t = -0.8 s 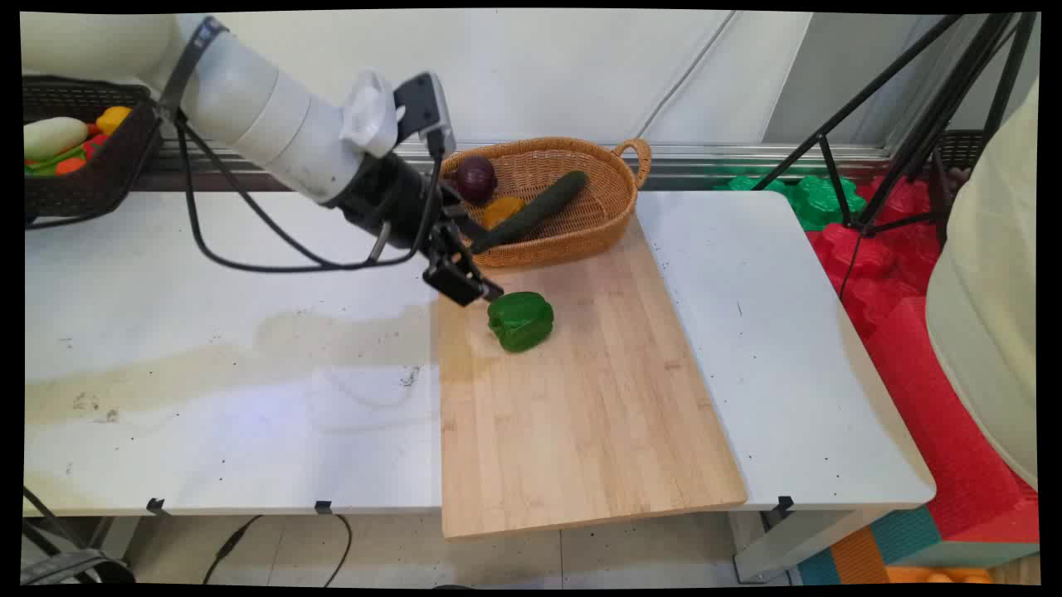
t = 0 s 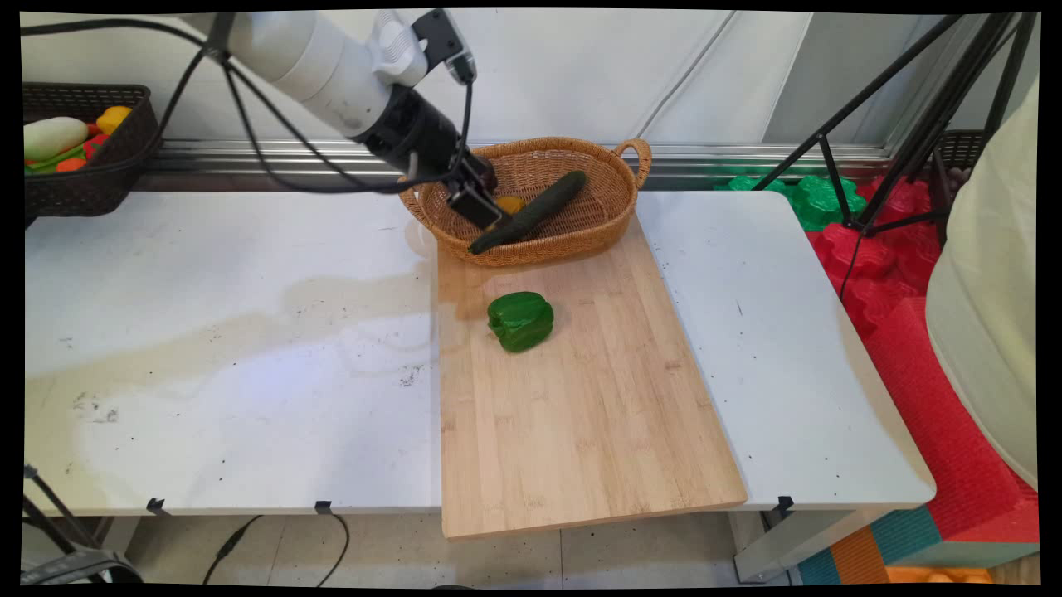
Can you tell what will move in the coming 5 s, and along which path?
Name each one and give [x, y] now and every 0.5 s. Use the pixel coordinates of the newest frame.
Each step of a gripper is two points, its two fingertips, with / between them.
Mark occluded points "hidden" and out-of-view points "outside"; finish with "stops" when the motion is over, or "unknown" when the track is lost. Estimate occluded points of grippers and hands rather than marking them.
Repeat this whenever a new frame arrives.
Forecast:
dark green cucumber: [533, 212] [533, 212] [533, 212] [533, 212] [533, 212] [532, 210] [527, 199] [524, 204] [524, 221] [528, 266] [540, 308]
robot gripper: [494, 226]/[506, 217] [518, 211]/[521, 202] [541, 197]/[536, 186] [561, 190]/[548, 177] [565, 205]/[549, 189] [563, 206]/[550, 189] [566, 191]/[554, 173] [569, 197]/[558, 176] [576, 217]/[565, 193] [590, 265]/[578, 238] [600, 309]/[590, 281]

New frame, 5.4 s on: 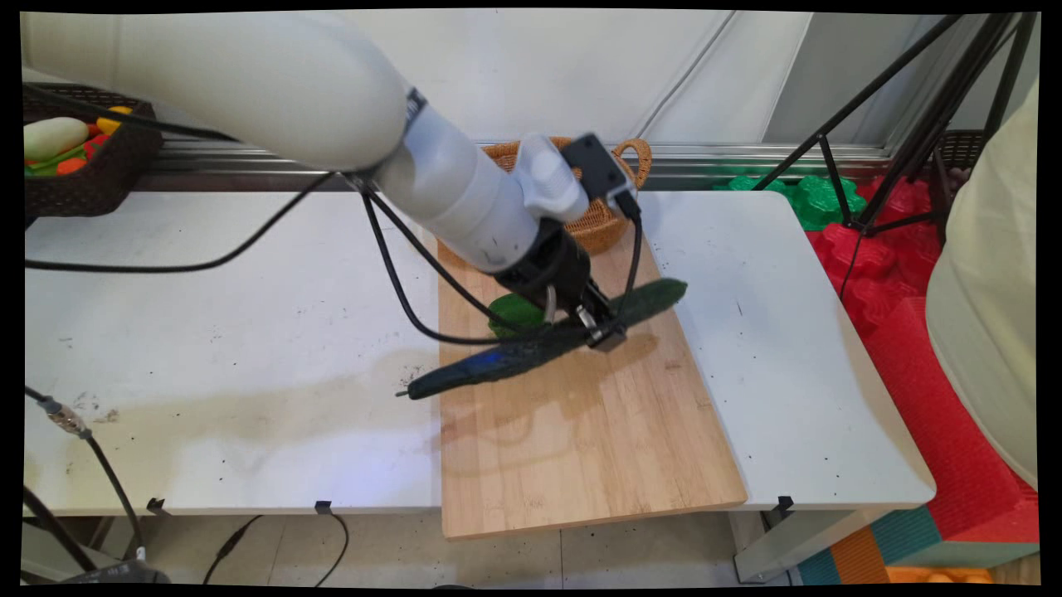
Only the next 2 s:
dark green cucumber: [549, 342] [564, 375] [572, 397] [572, 402] [561, 390]
robot gripper: [609, 345]/[599, 315] [619, 379]/[609, 347] [624, 403]/[614, 371] [623, 414]/[614, 376] [621, 426]/[612, 368]

